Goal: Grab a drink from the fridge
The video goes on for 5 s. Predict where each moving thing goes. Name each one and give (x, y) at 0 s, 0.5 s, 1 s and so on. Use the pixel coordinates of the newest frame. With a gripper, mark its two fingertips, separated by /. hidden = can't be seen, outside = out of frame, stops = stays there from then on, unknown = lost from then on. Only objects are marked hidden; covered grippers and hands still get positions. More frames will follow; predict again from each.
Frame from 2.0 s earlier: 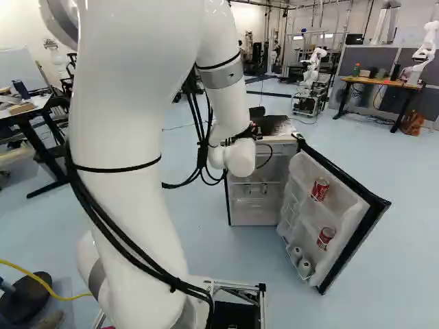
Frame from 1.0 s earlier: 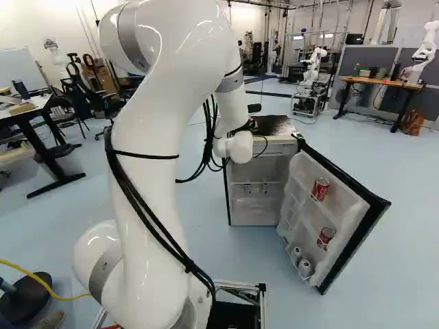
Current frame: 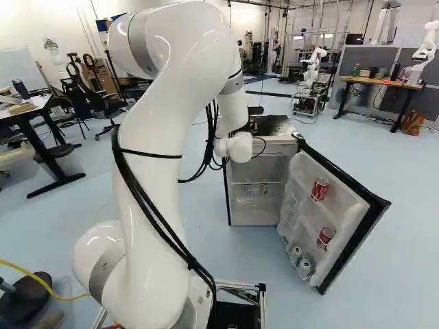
robot gripper: (238, 126)/(256, 127) (239, 126)/(262, 126) (239, 125)/(268, 126) (240, 125)/(274, 125) (248, 126)/(288, 129) (259, 128)/(304, 134) (277, 130)/(322, 141) (294, 132)/(339, 147) (309, 134)/(353, 152) (324, 135)/(367, 157) (333, 142)/(373, 165)

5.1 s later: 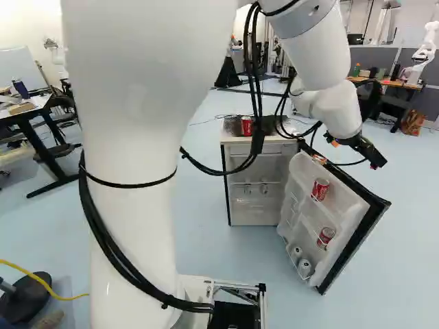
black mini fridge door: (328, 214) (328, 214) (328, 214) (328, 214) (328, 214) (328, 214) (328, 214) (322, 215) (316, 217) (311, 217) (302, 217)
robot gripper: (335, 143)/(374, 167) (345, 147)/(384, 171) (351, 154)/(388, 179) (353, 162)/(388, 187) (349, 170)/(383, 197) (346, 173)/(379, 201) (344, 175)/(377, 204) (342, 177)/(374, 206) (340, 179)/(370, 208) (336, 182)/(366, 211) (329, 185)/(359, 215)

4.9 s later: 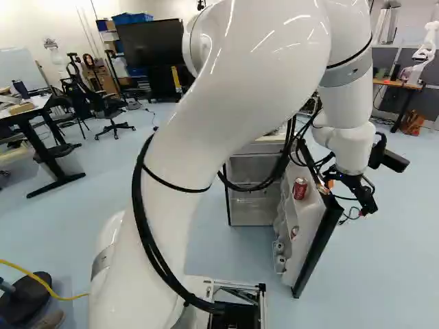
black mini fridge door: (305, 217) (293, 216) (283, 215) (276, 212) (272, 209) (270, 205) (268, 200) (266, 196) (265, 193) (263, 191) (262, 189)
robot gripper: (331, 184)/(361, 214) (321, 187)/(350, 217) (310, 190)/(339, 221) (298, 191)/(326, 222) (286, 192)/(314, 222) (274, 189)/(303, 217) (263, 186)/(293, 211) (254, 181)/(283, 201) (249, 172)/(278, 190) (249, 171)/(278, 186) (248, 171)/(277, 185)

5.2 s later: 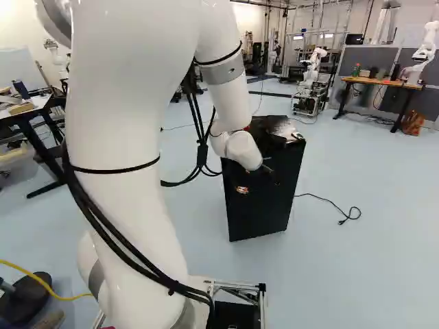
robot gripper: (248, 171)/(277, 184) (242, 167)/(272, 180) (237, 164)/(268, 175) (237, 162)/(267, 173) (236, 161)/(266, 171) (235, 159)/(264, 168) (234, 157)/(263, 166) (233, 155)/(261, 164) (232, 154)/(261, 163) (230, 156)/(260, 165) (226, 155)/(257, 163)

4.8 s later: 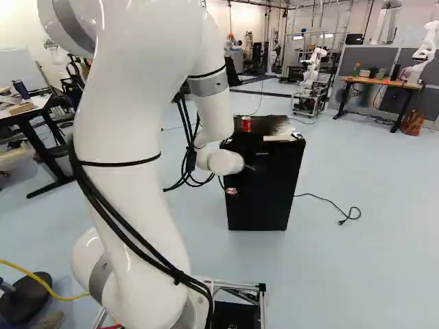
red soda can: (246, 124) (246, 124) (246, 125) (246, 125) (246, 125) (246, 125) (247, 125) (248, 125) (248, 124) (247, 118) (246, 114)
robot gripper: (228, 157)/(259, 166) (222, 151)/(254, 160) (218, 142)/(253, 147) (222, 136)/(255, 138) (229, 132)/(260, 135) (233, 130)/(262, 133) (236, 128)/(259, 130) (239, 126)/(256, 128) (241, 124)/(254, 126) (240, 120)/(253, 121) (239, 116)/(252, 117)

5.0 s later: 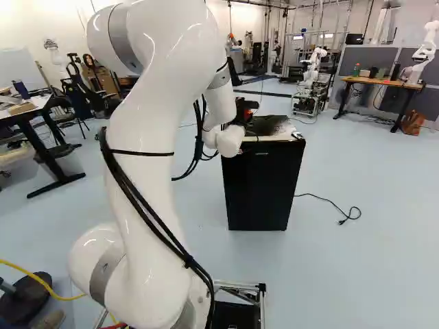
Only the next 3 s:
red soda can: (246, 114) (242, 113) (235, 115) (223, 123) (213, 133) (206, 145) (203, 151)
robot gripper: (239, 116)/(252, 117) (235, 115)/(249, 117) (227, 118)/(242, 119) (215, 127)/(231, 129) (203, 137)/(221, 140) (196, 149)/(215, 151) (193, 156)/(212, 158)

